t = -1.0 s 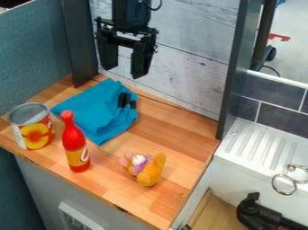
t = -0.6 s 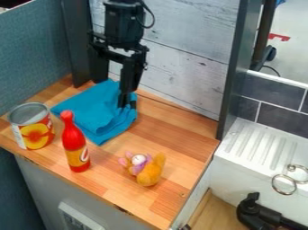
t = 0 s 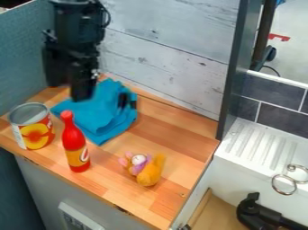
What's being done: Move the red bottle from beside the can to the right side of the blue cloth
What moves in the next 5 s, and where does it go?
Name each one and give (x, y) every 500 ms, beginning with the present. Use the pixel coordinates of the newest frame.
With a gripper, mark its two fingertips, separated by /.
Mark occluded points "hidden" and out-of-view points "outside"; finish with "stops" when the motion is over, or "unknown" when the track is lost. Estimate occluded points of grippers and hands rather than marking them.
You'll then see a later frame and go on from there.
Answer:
red bottle: (75, 145) (75, 145) (75, 145) (75, 145) (75, 145) (103, 110) (150, 93) (153, 103) (156, 112) stops
black robot gripper: (58, 85)/(81, 100) (47, 92)/(69, 108) (55, 109)/(75, 123) (57, 119)/(78, 132) (60, 127)/(72, 132) (89, 91)/(100, 95) (138, 74)/(148, 79) (143, 85)/(152, 90) (147, 96)/(156, 100) (146, 80)/(162, 91) (131, 67)/(156, 85)

